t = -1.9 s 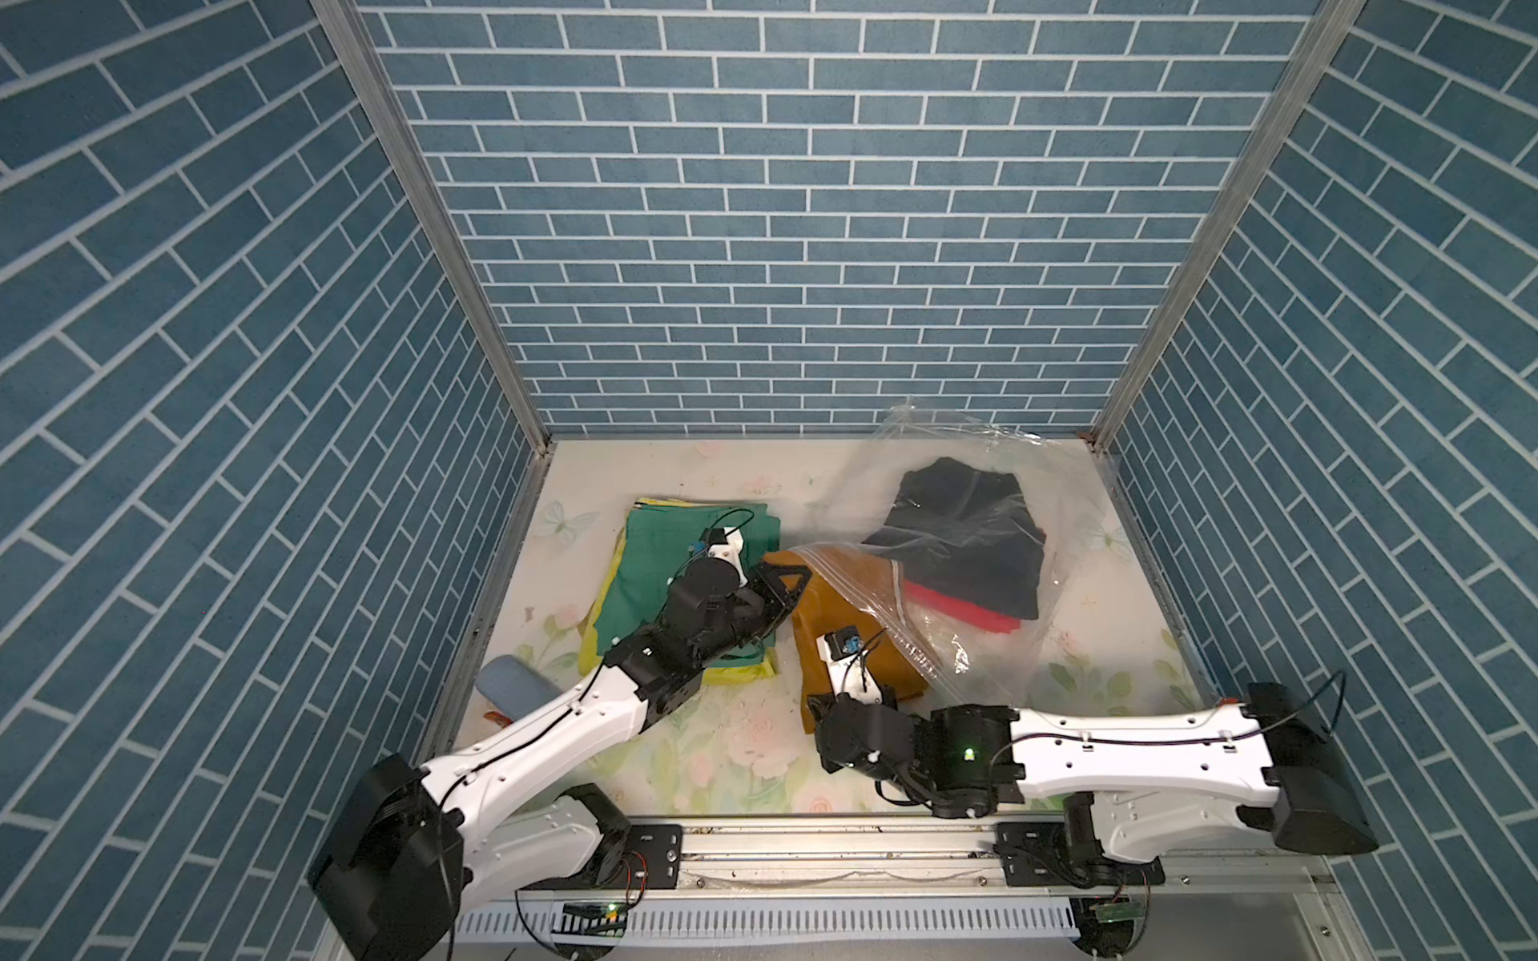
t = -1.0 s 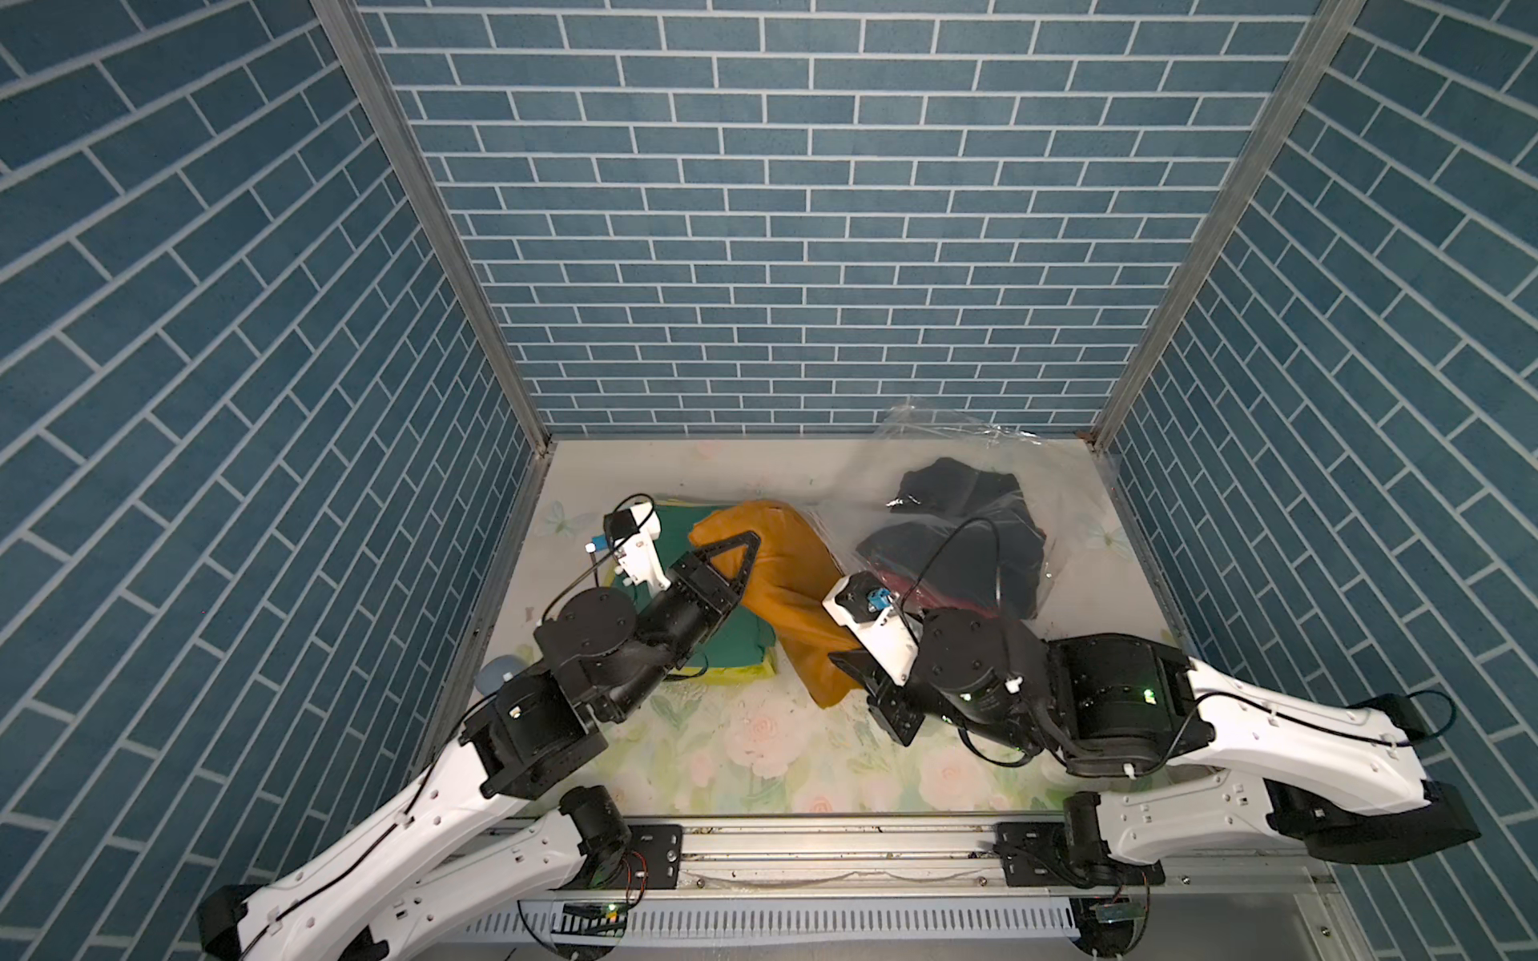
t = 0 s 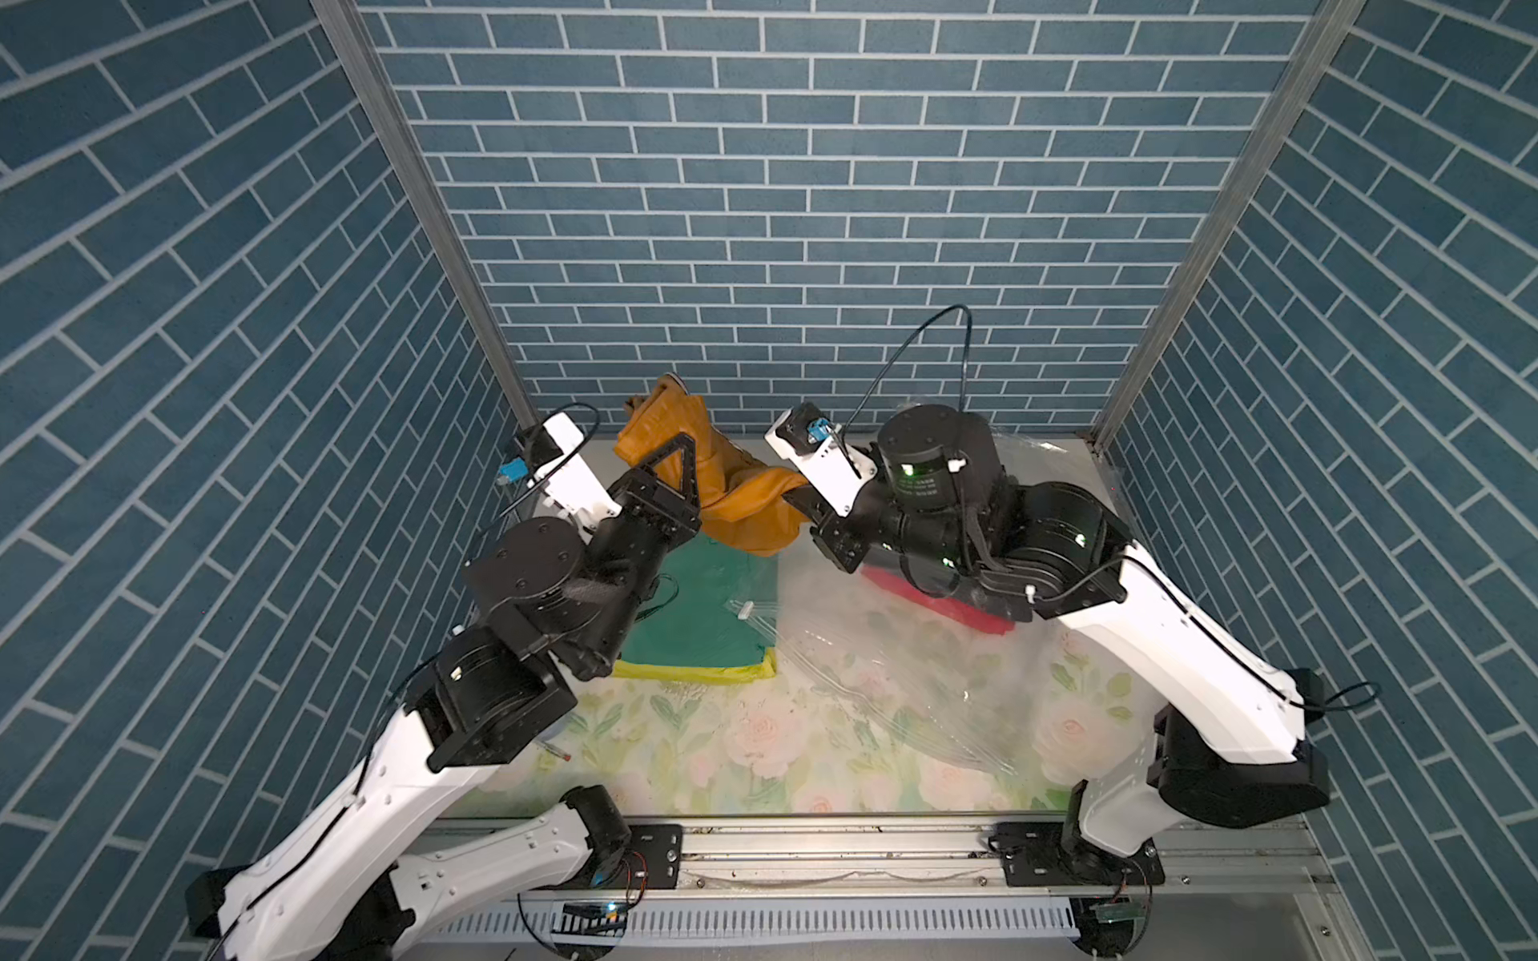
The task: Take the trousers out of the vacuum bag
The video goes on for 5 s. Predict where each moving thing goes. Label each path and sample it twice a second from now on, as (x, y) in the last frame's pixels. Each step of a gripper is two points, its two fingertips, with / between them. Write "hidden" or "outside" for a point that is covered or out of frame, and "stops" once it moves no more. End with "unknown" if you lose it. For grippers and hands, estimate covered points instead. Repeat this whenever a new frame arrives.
mustard brown trousers: (714, 476) (708, 459) (698, 470) (692, 512) (695, 538) (700, 558) (702, 577) stops
robot's left gripper: (687, 444)/(693, 439) (668, 406)/(673, 400) (652, 445)/(655, 439) (649, 512)/(652, 507) (648, 566)/(652, 561) (647, 611)/(655, 601) (608, 618)/(644, 573) (629, 585)/(661, 549) (682, 577)/(715, 544) (664, 568)/(699, 531) (660, 542)/(697, 507)
robot's right gripper: (785, 489)/(792, 479) (773, 441)/(780, 432) (747, 449)/(753, 441) (748, 513)/(752, 505) (747, 582)/(752, 574) (747, 618)/(753, 607) (775, 648)/(797, 611) (811, 667)/(838, 640) (813, 696)/(841, 686) (850, 662)/(880, 662) (879, 644)/(913, 643)

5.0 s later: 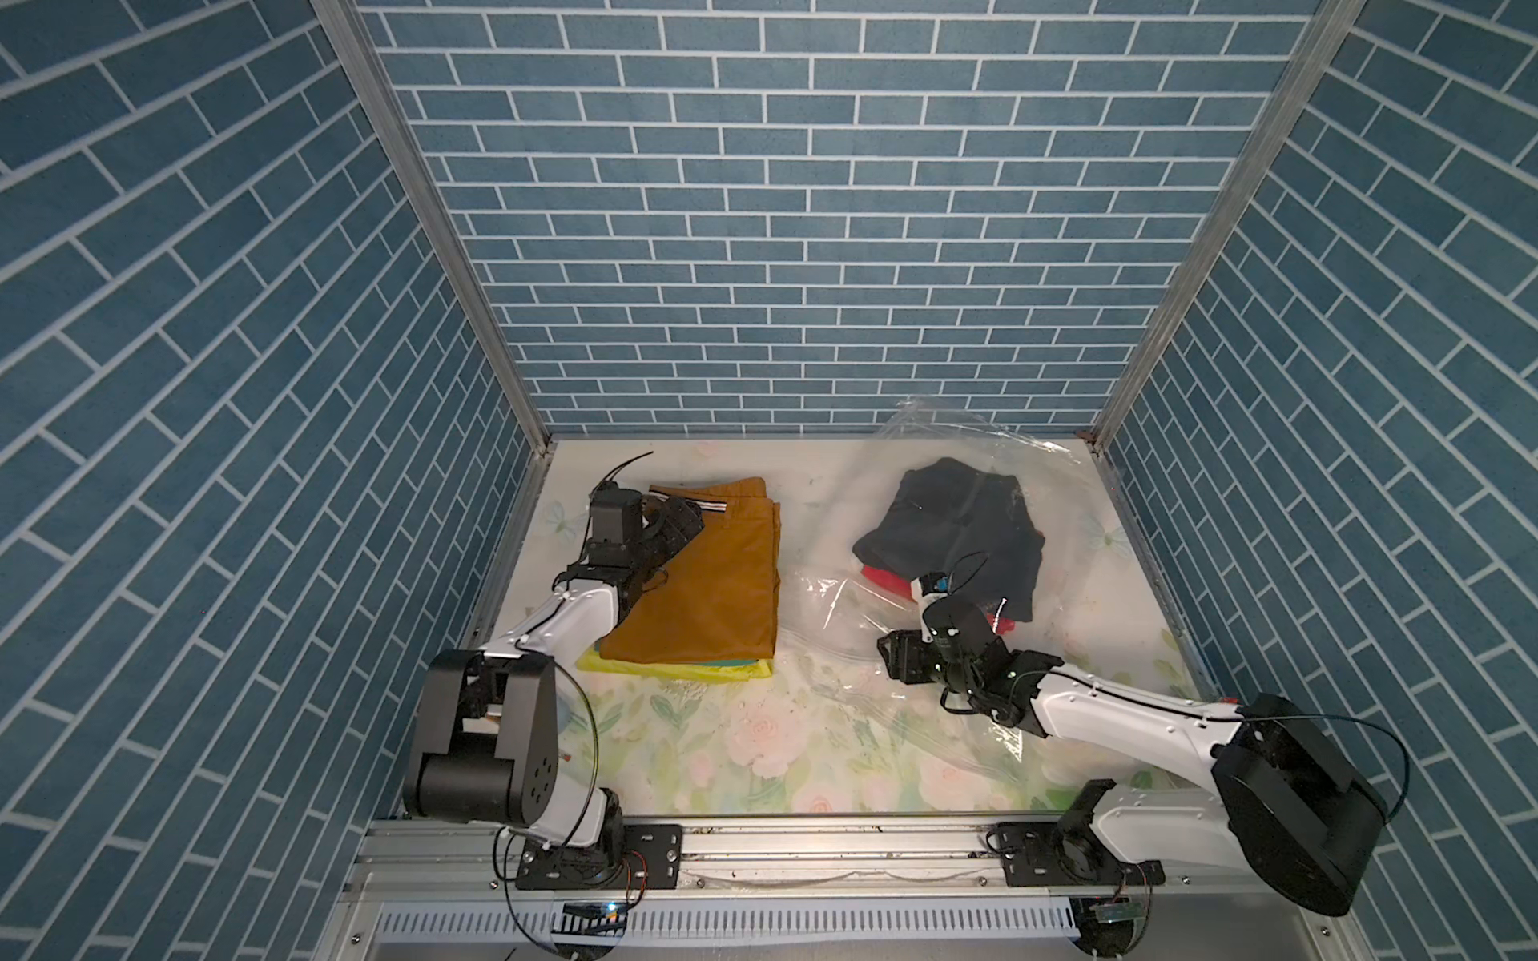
robot's left gripper: (660, 542)/(697, 507) (663, 532)/(700, 499) (716, 554)/(762, 538) (749, 619)/(796, 612) (800, 688)/(843, 690) (860, 689)/(897, 685) (924, 691)/(953, 687) (942, 663)/(970, 657) (922, 611)/(956, 599) (898, 588)/(930, 575) (909, 581)/(936, 566)
robot's right gripper: (879, 644)/(913, 643) (887, 640)/(920, 625) (890, 682)/(925, 665) (912, 697)/(925, 693) (916, 642)/(917, 642) (928, 605)/(929, 605) (930, 584)/(931, 584) stops

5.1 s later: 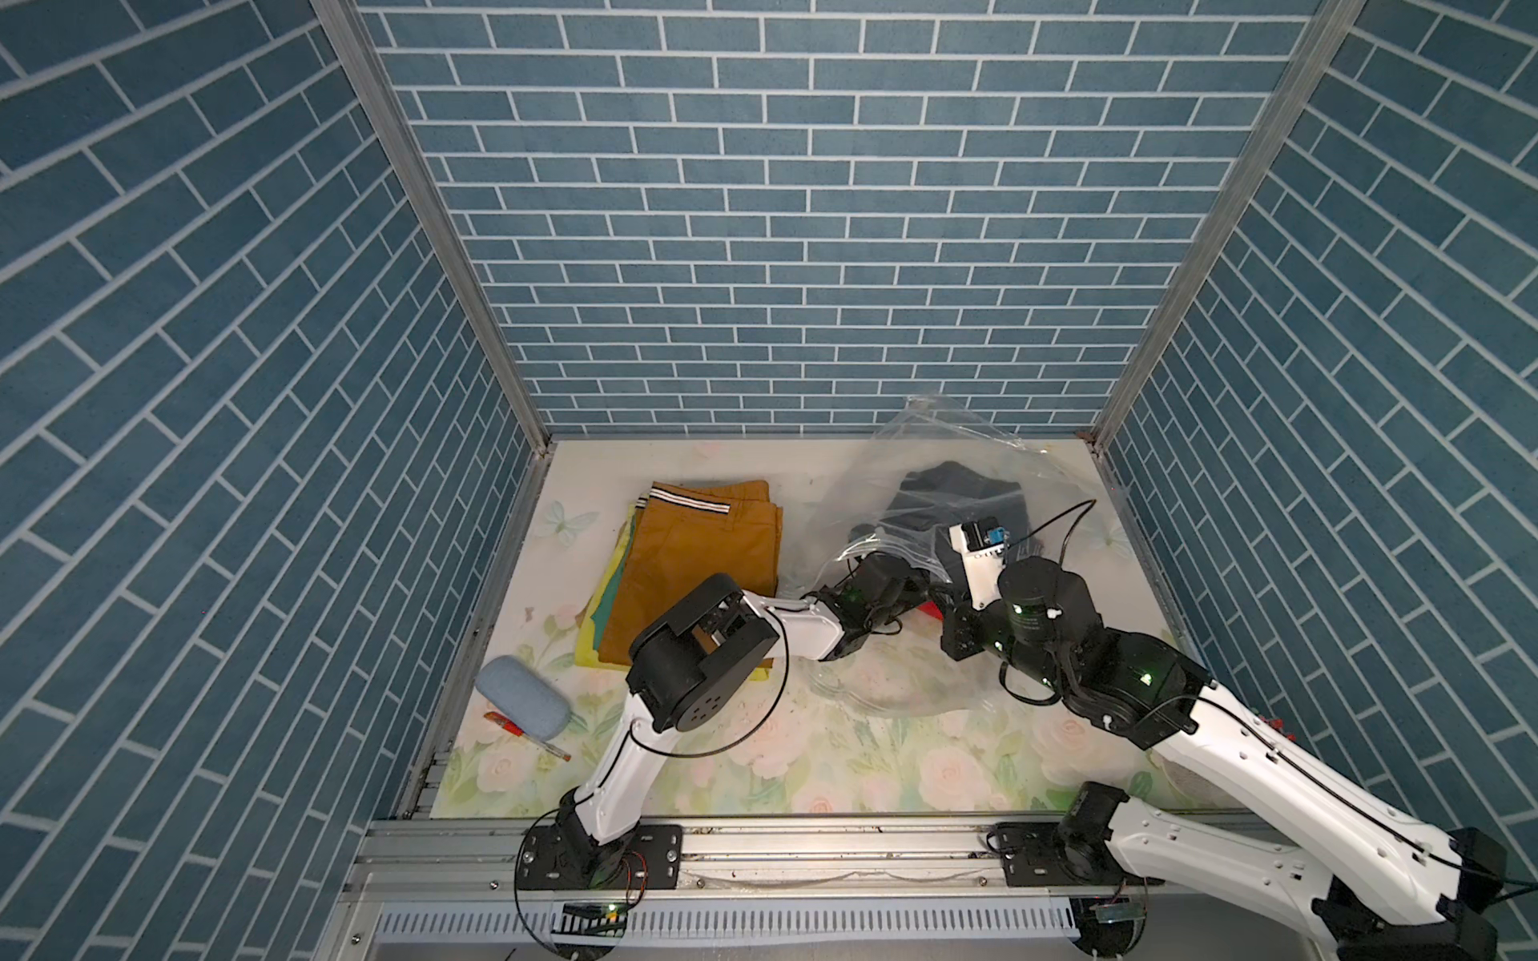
dark grey trousers: (954, 536) (952, 536) (947, 536) (944, 536) (944, 536) (944, 536) (944, 537) (945, 541) (947, 556) (948, 578) (948, 595)
red trousers: (954, 562) (954, 562) (954, 562) (949, 562) (949, 560) (949, 560) (949, 561) (948, 566) (943, 583) (937, 604) (936, 614)
robot's left gripper: (910, 581)/(935, 567) (900, 579)/(922, 560) (887, 566)/(903, 544) (879, 551)/(890, 530) (888, 528)/(892, 521) (888, 537)/(898, 520) (903, 526)/(909, 515) (906, 530)/(908, 527) (924, 535)/(925, 531) (928, 556)/(930, 553) (925, 584)/(929, 582)

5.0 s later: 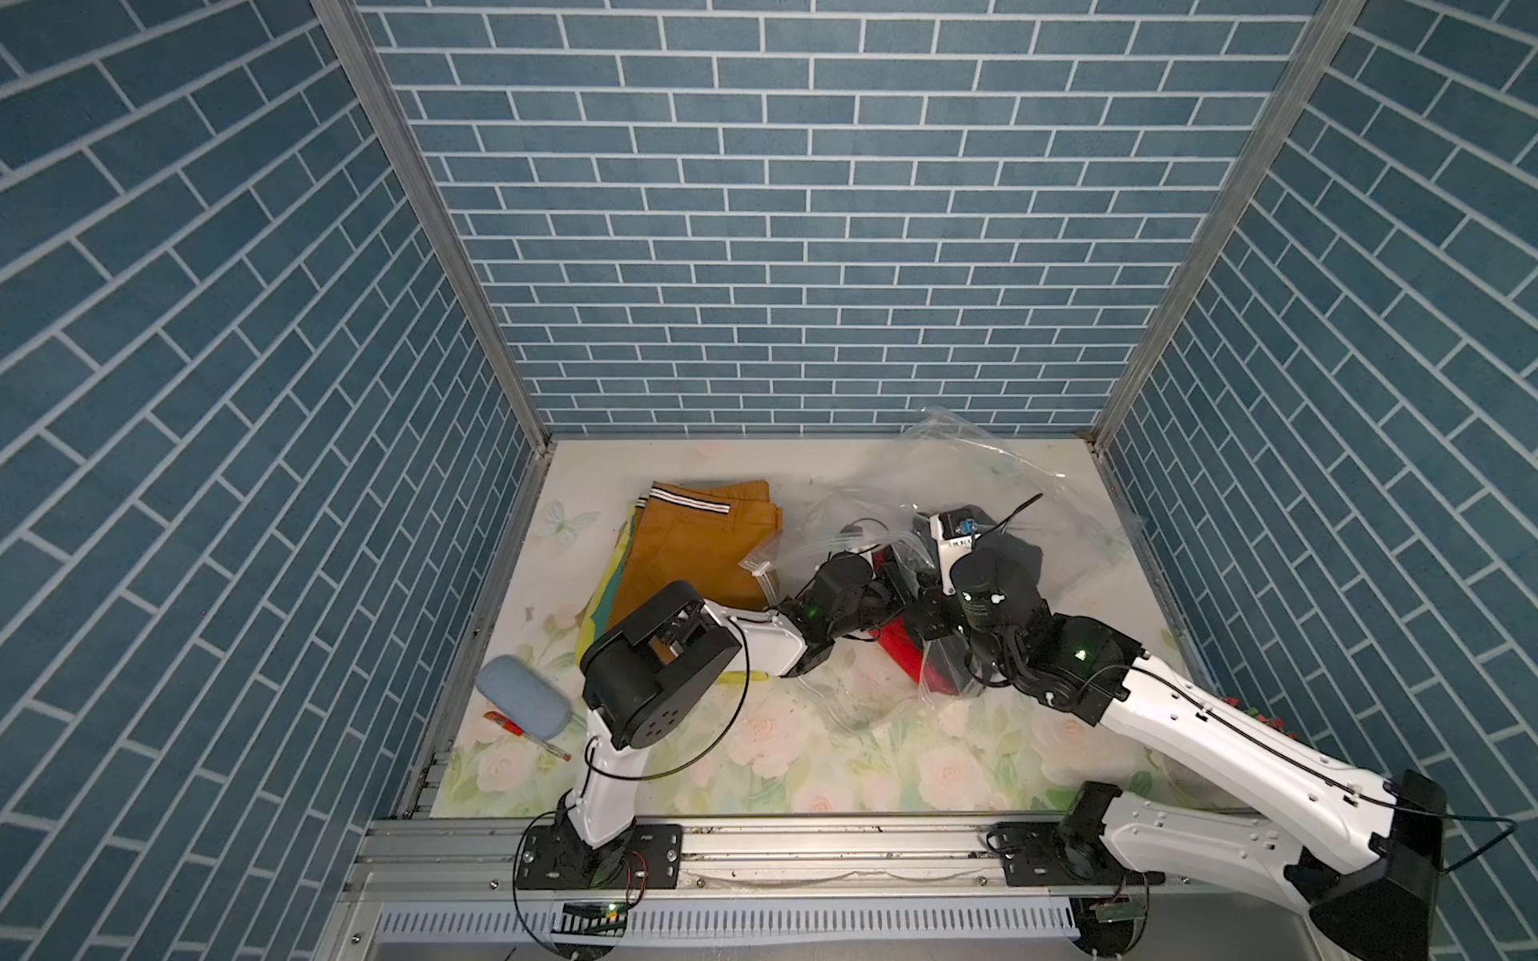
dark grey trousers: (949, 593) (938, 621) (927, 638) (916, 644) (906, 649) (902, 652) (903, 653) (903, 654) (898, 657) (891, 664) (877, 662)
red trousers: (937, 613) (918, 636) (903, 653) (894, 663) (885, 669) (882, 671) stops
clear plastic vacuum bag: (942, 572) (932, 582) (926, 590) (925, 597) (924, 603) stops
robot's left gripper: (926, 583)/(929, 580) (902, 616)/(907, 615) (881, 619)/(888, 620) (849, 617)/(855, 617) (832, 626)/(838, 626) stops
robot's right gripper: (919, 573)/(920, 573) (916, 563)/(917, 563) (908, 567)/(912, 566) (908, 616)/(938, 607) (917, 630)/(959, 619) (903, 703)/(916, 659) (919, 616)/(971, 607) (904, 623)/(958, 601) (889, 600)/(896, 595) (896, 590)/(896, 590) (914, 582)/(914, 582)

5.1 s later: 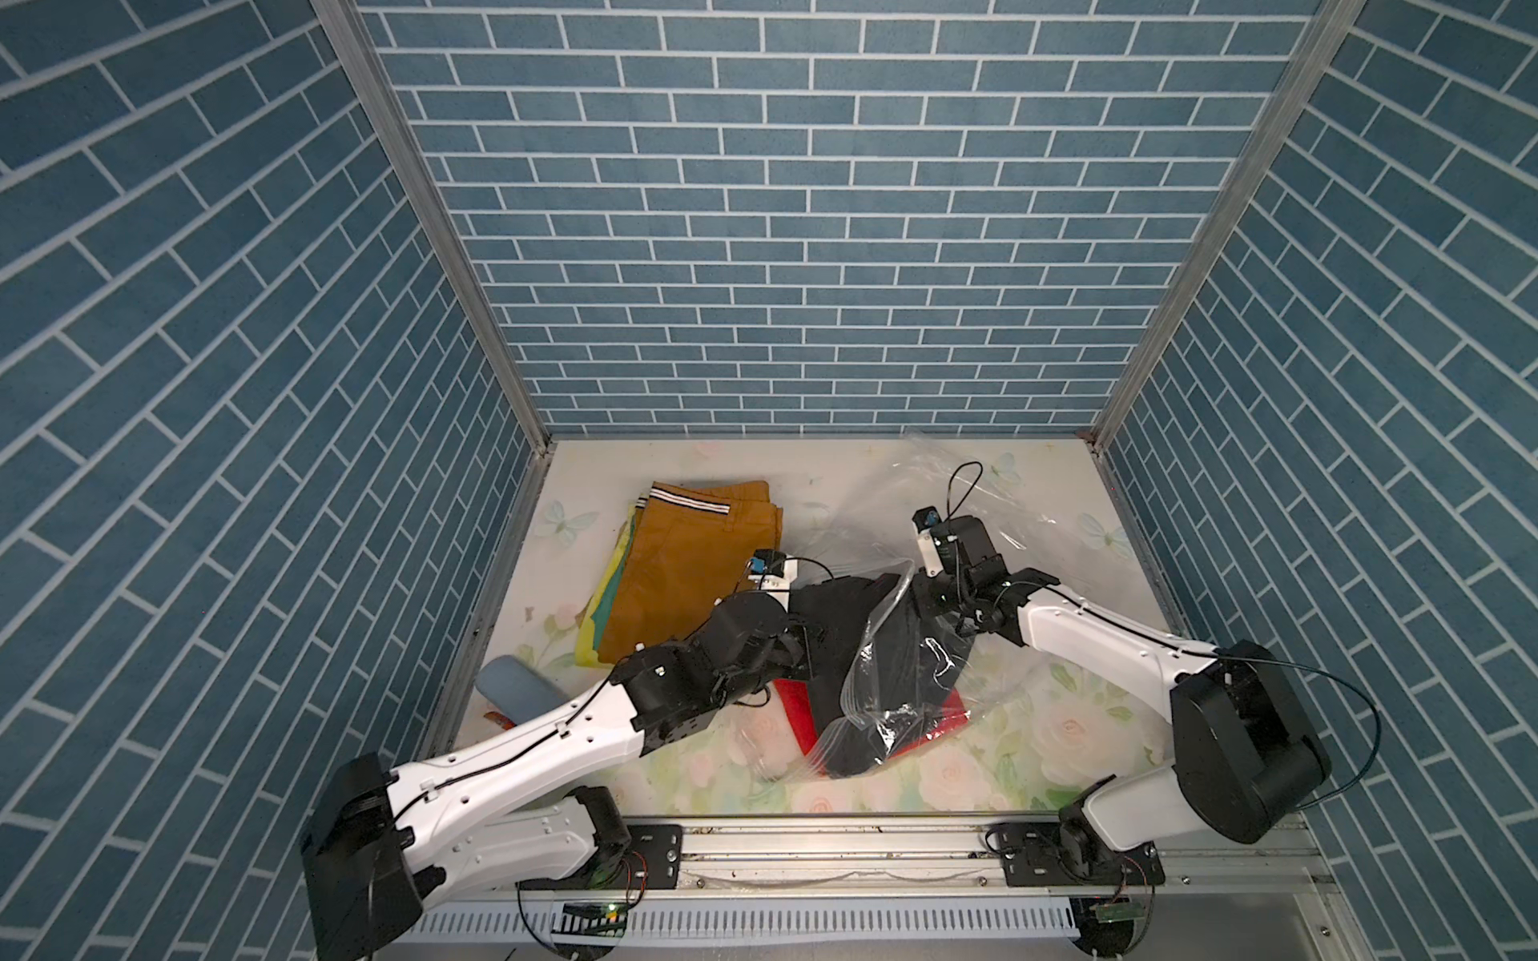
dark grey trousers: (872, 661) (852, 649) (808, 628) (747, 604) (681, 594) (646, 586) (656, 586) (684, 584) (716, 583) (737, 576) (746, 572)
red trousers: (872, 673) (874, 671) (880, 665) (881, 663) (879, 663) (874, 663) (880, 654) (912, 615) (931, 593) stops
clear plastic vacuum bag: (928, 610) (930, 610) (932, 610) (932, 610) (934, 609) (942, 605) (947, 597) (968, 569) (976, 557) stops
robot's left gripper: (822, 625)/(828, 626) (815, 614)/(822, 615) (810, 586)/(817, 587) (742, 531)/(749, 532) (652, 515)/(660, 515) (628, 510)/(636, 509) (651, 516)/(659, 515) (666, 515)/(673, 514) (713, 512)/(722, 511) (722, 499)/(730, 498) (726, 493)/(733, 492)
robot's right gripper: (920, 580)/(921, 580) (932, 578)/(933, 578) (945, 576)/(945, 576) (935, 566)/(967, 560) (883, 619)/(896, 610) (830, 724)/(830, 723) (860, 707)/(861, 707) (913, 636)/(914, 636) (910, 589)/(932, 583) (828, 645)/(871, 610) (737, 663)/(794, 625)

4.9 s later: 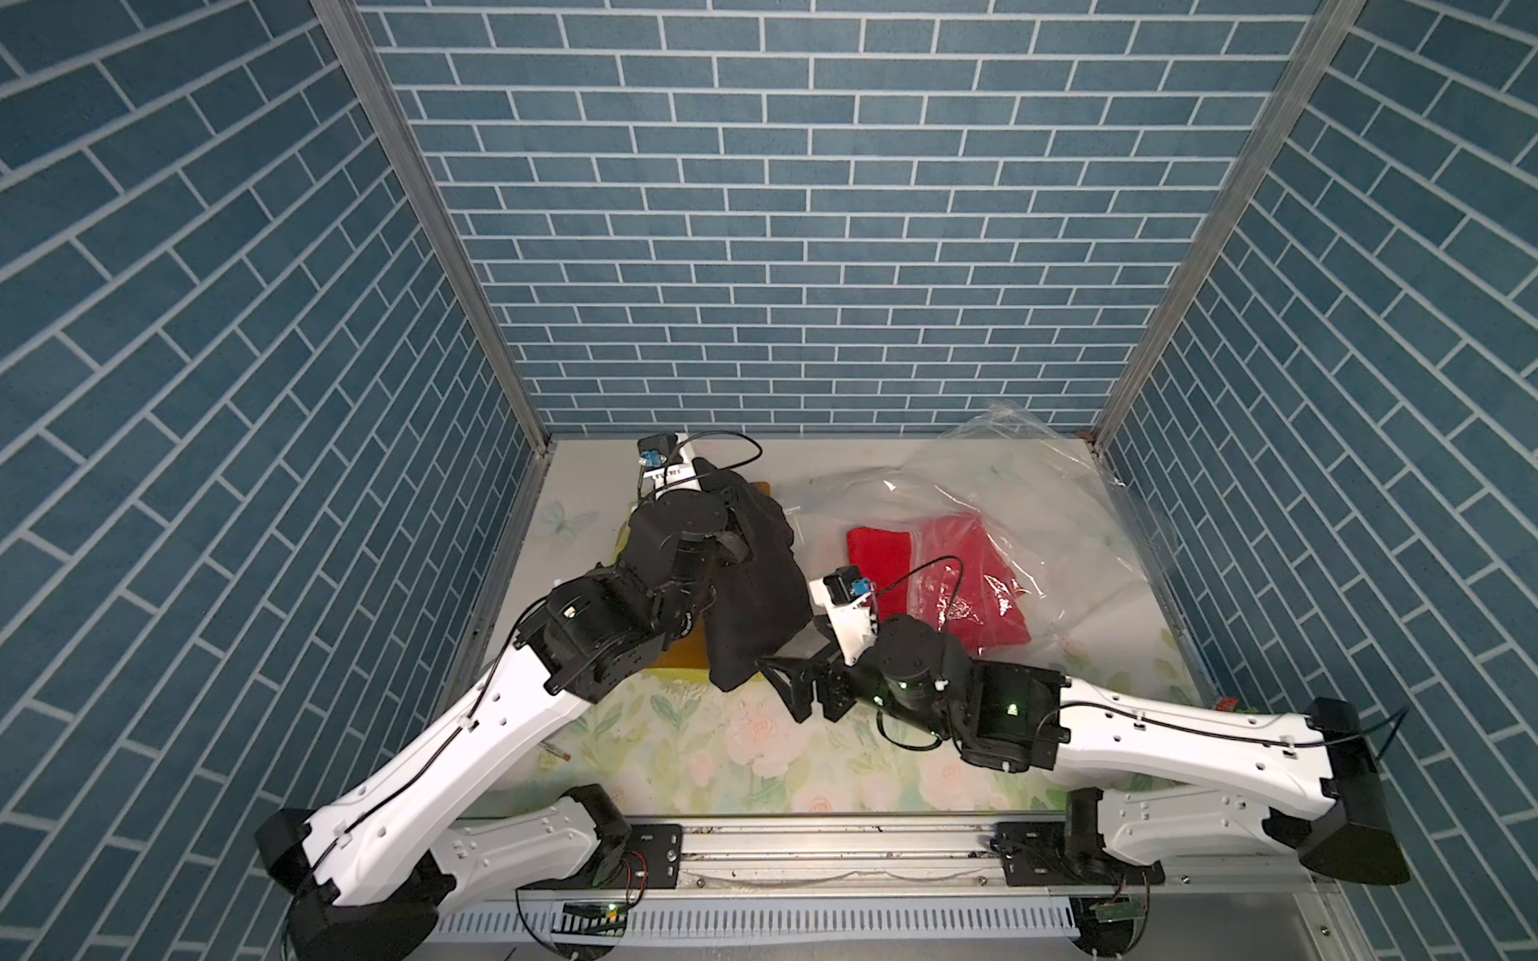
dark grey trousers: (745, 572) (747, 572) (747, 567) (751, 549) (754, 518) (722, 486) (700, 482) (702, 510) (702, 534) (702, 558) (702, 577)
robot's left gripper: (723, 493)/(731, 491) (735, 495)/(742, 494) (739, 498)/(746, 497) (725, 495)/(732, 493) (710, 470)/(718, 468) (663, 435)/(669, 432) (643, 451)/(649, 447) (643, 502)/(648, 499) (629, 558)/(635, 554) (598, 605)/(640, 574) (596, 568)/(641, 540)
robot's right gripper: (759, 663)/(812, 624) (708, 656)/(774, 624) (746, 630)/(780, 613) (792, 601)/(797, 596) (816, 522)/(823, 516) (780, 459)/(786, 454) (750, 450)/(756, 445) (755, 528)/(760, 523) (738, 585)/(742, 579) (737, 626)/(755, 604) (784, 632)/(813, 601)

